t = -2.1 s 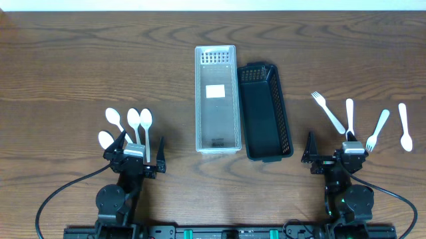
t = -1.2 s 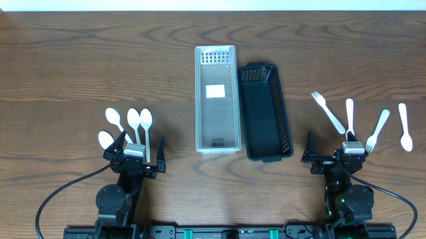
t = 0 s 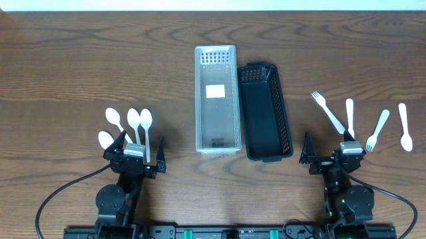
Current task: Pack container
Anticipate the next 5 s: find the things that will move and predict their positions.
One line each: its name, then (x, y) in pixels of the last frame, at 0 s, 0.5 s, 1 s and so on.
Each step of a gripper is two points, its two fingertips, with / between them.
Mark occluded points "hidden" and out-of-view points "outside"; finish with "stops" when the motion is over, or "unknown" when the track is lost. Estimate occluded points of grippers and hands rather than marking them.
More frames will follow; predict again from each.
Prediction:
black plastic basket: (264, 112) (264, 112) (264, 112) (264, 112) (264, 112) (265, 116) (267, 128) (267, 128) (267, 128) (266, 128) (268, 132)
robot's left gripper: (126, 132)/(161, 138) (128, 137)/(162, 140) (123, 133)/(159, 132) (126, 128)/(161, 125) stops
robot's right gripper: (307, 132)/(343, 131) (301, 138)/(336, 135) (303, 142)/(339, 143) (303, 148)/(311, 147) (287, 159)/(287, 159) (272, 156)/(272, 156) (273, 159)/(273, 159) (292, 140)/(292, 140) (302, 169)/(302, 169) (287, 177)/(287, 177) (283, 180)/(283, 180)

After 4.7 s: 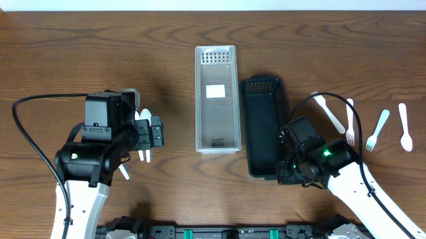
black plastic basket: (265, 127) (269, 134) (274, 141) (274, 141) (274, 140) (276, 134) (281, 119) (282, 111) (282, 109) (282, 109) (279, 108)
robot's right gripper: (283, 174)/(283, 174) (282, 179)/(282, 179) (281, 162)/(281, 162) (270, 191)/(270, 191) (264, 195)/(264, 195) (260, 195)/(260, 195) (262, 176)/(262, 176) (265, 164)/(265, 164) (282, 111)/(282, 111) (315, 113)/(315, 113) (303, 119)/(303, 119)

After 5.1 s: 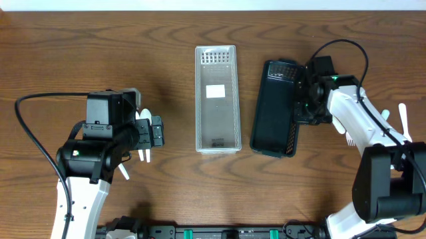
black plastic basket: (278, 108) (270, 106) (264, 106) (262, 105) (261, 104) (259, 104) stops
robot's right gripper: (301, 120)/(301, 120) (293, 115)/(293, 115) (287, 113)/(287, 113) (284, 108)/(286, 107) (283, 104)/(285, 104) (282, 105)/(294, 102) (316, 86)/(355, 82) (333, 88)/(370, 83) (316, 107)/(344, 99) (307, 110)/(333, 102) (311, 107)/(328, 102)

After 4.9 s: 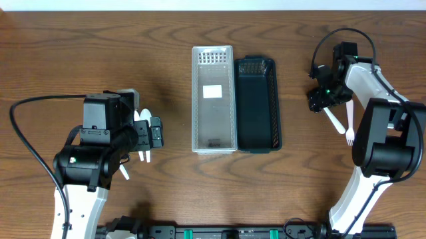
white plastic fork: (328, 113) (328, 113) (325, 114) (324, 115) (318, 108) (283, 99) (262, 112) (260, 116) stops
robot's right gripper: (310, 108)/(328, 102) (311, 104)/(323, 100) (313, 103)/(320, 100) (314, 102)/(320, 100) (310, 97)/(316, 96) (278, 68)/(286, 68) (255, 96)/(262, 97) (261, 68)/(285, 67) (370, 78)/(401, 92) (349, 105)/(380, 117) (339, 117)/(366, 126)

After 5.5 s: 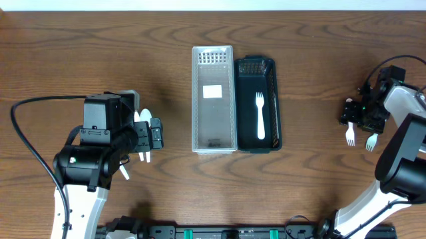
white plastic fork: (350, 122) (348, 122) (343, 118) (319, 101) (268, 90) (255, 97) (252, 104) stops
robot's right gripper: (341, 122)/(363, 129) (345, 125)/(353, 127) (343, 123)/(345, 124) (321, 87)/(323, 87) (262, 84)/(264, 84) (250, 101)/(263, 100) (320, 54)/(345, 60) (390, 99)/(416, 124) (373, 117)/(397, 139) (368, 119)/(392, 137) (362, 123)/(386, 139)

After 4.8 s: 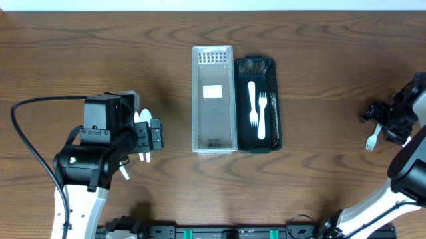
pale mint plastic fork: (377, 131) (377, 131) (377, 131) (377, 129) (371, 123) (337, 101) (272, 81) (264, 96) stops
robot's right gripper: (363, 121)/(387, 138) (361, 124)/(385, 140) (365, 127)/(382, 138) (369, 129)/(377, 134) (367, 128)/(370, 130) (339, 85)/(343, 86) (265, 87)/(269, 86) (259, 105)/(266, 104) (282, 59)/(303, 58) (411, 76)/outside (399, 105)/outside

